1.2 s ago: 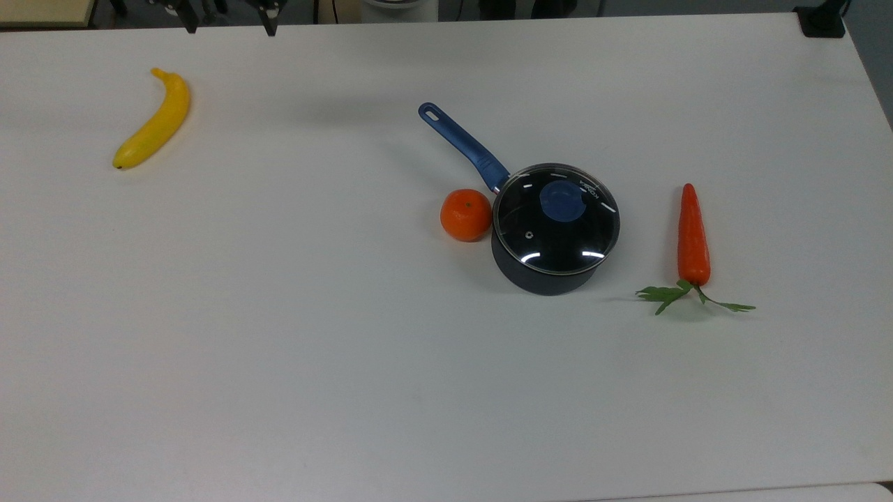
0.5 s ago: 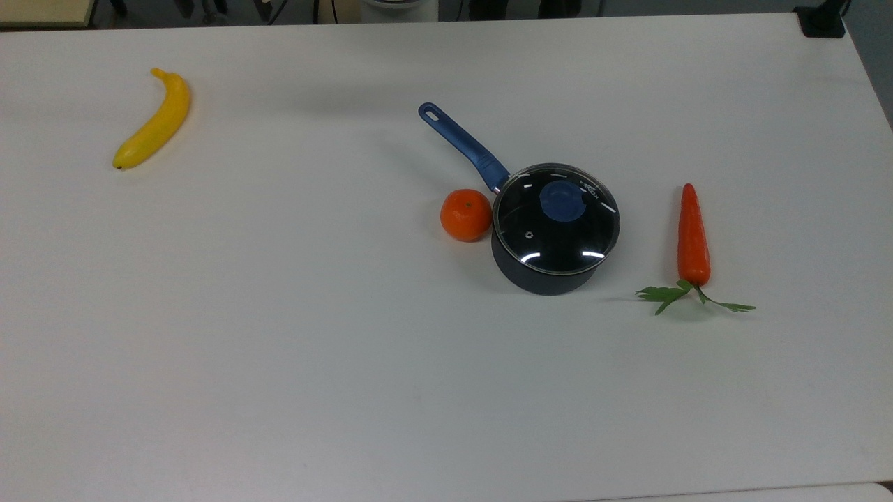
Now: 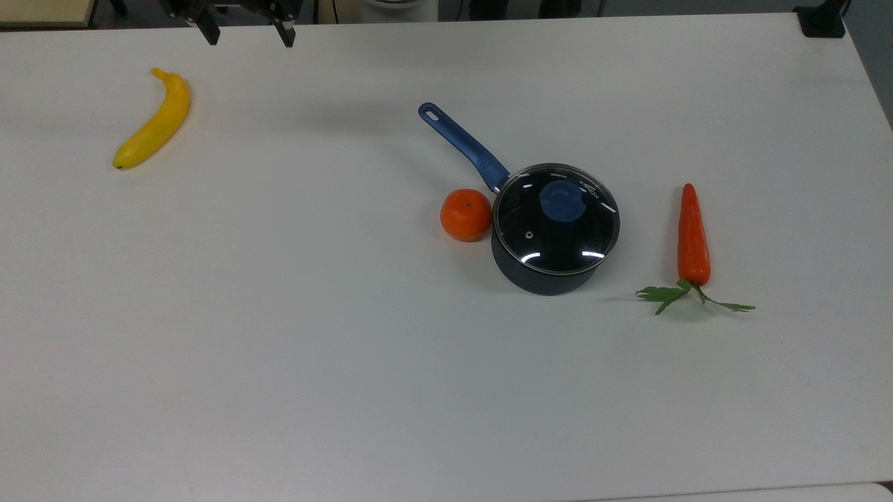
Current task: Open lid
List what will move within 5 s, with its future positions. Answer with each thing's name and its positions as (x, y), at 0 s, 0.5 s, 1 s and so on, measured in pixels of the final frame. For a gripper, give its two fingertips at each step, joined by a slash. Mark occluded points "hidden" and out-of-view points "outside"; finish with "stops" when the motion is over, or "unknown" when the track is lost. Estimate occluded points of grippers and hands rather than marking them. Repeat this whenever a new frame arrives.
gripper: (222, 41)/(290, 43) (277, 99)/(346, 101) (296, 127)/(366, 126) (409, 148)/(486, 135) (478, 191)/(552, 176) (519, 195)/(590, 177) (533, 204)/(593, 185) (540, 209)/(591, 192) (542, 208)/(585, 194) (545, 208)/(585, 194) (541, 189)/(583, 174)

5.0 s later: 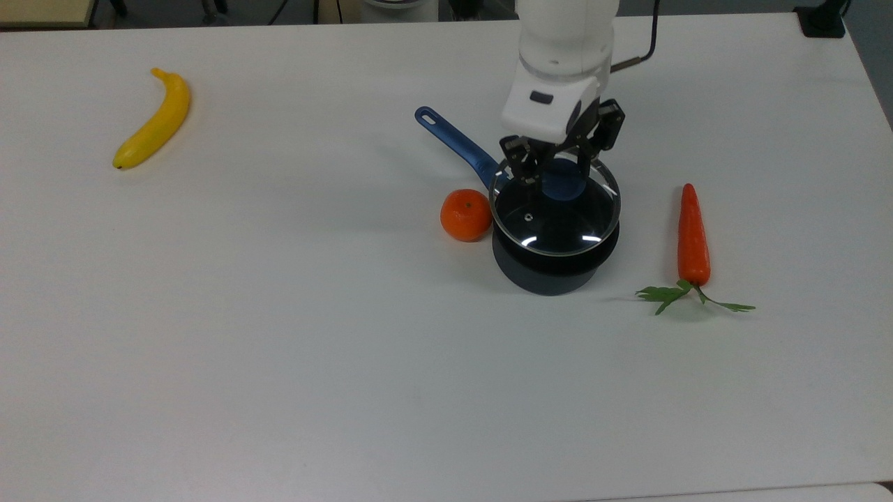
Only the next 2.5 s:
glass lid with blue knob: (555, 199) (485, 198) (380, 242) (360, 282) stops
gripper: (540, 186)/(581, 171) (465, 176)/(510, 166) (358, 224)/(401, 221) (342, 267)/(382, 267) (341, 270)/(383, 272) (310, 224)/(375, 231)

